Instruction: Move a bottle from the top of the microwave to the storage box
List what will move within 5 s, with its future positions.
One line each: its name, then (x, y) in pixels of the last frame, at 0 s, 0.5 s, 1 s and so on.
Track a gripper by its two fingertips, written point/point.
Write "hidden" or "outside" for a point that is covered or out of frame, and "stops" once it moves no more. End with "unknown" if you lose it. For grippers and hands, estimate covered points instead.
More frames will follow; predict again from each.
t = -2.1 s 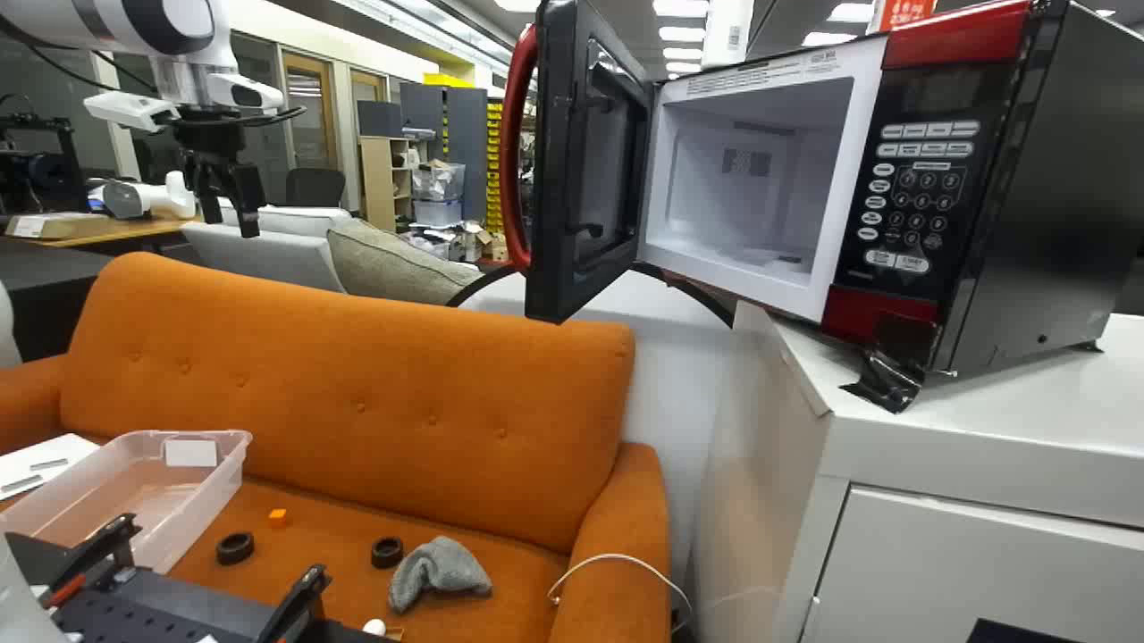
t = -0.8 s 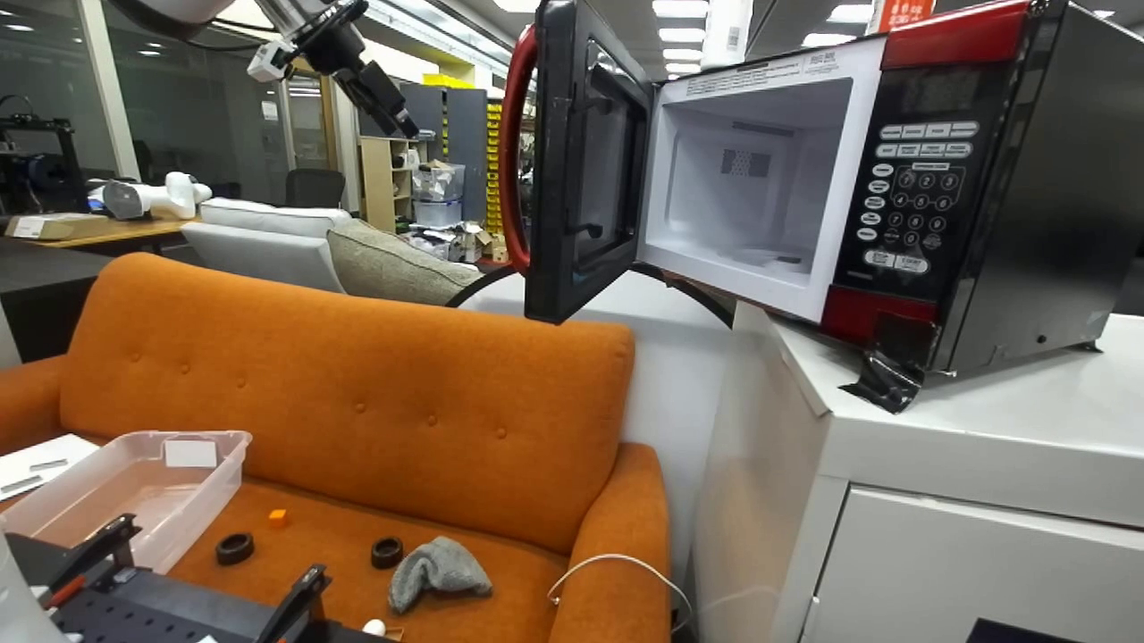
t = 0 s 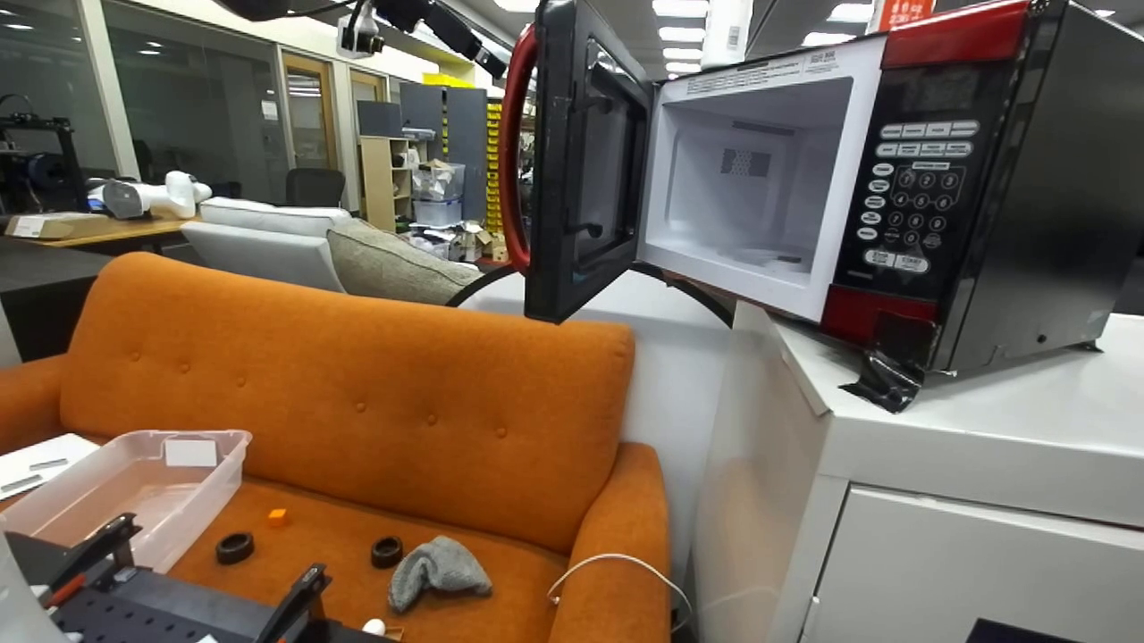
gripper: (502, 71)/(496, 69) (500, 73)/(495, 70) (554, 2)/(547, 1) outside outside outside outside outside outside outside outside

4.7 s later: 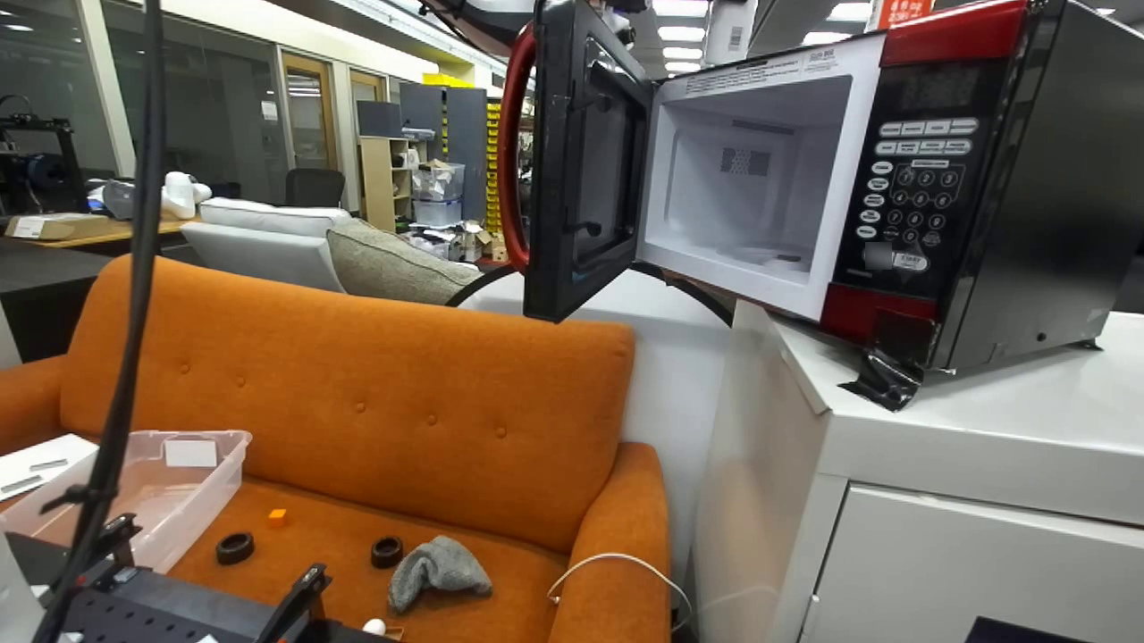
white pump bottle: (731, 20) (704, 5) hidden hidden (443, 134) (414, 165) (391, 184) (383, 188) (372, 200) (322, 244) (273, 287)
gripper: outside outside outside (554, 8)/(551, 7) (474, 114)/(469, 110) (421, 183)/(416, 179) (401, 186)/(396, 182) (398, 190)/(393, 186) (383, 207)/(378, 203) (324, 257)/(318, 251) (281, 296)/(274, 290)

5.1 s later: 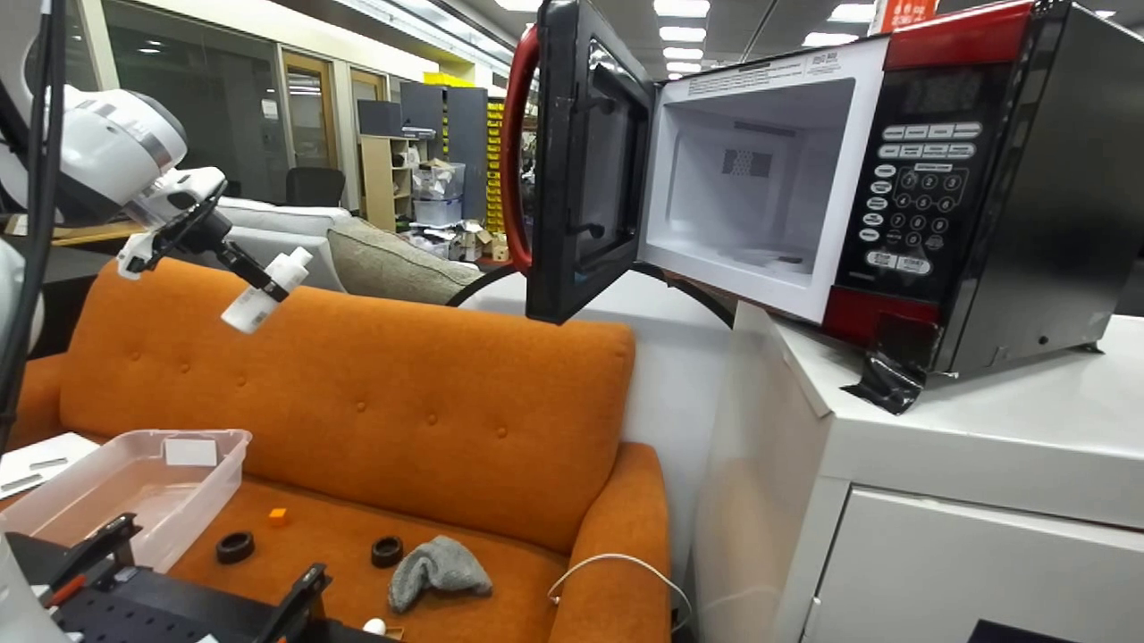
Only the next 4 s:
white pump bottle: (266, 293) (229, 316) (192, 341) (156, 384) (121, 426) (97, 454) (87, 466) (139, 523) (143, 530)
gripper: (282, 297)/(275, 290) (279, 301)/(272, 295) (206, 345)/(196, 337) (158, 378)/(145, 368) (125, 421)/(111, 412) (119, 469)/(105, 461) (116, 468)/(100, 461) (128, 458)/(104, 450) (141, 437)/(115, 427)

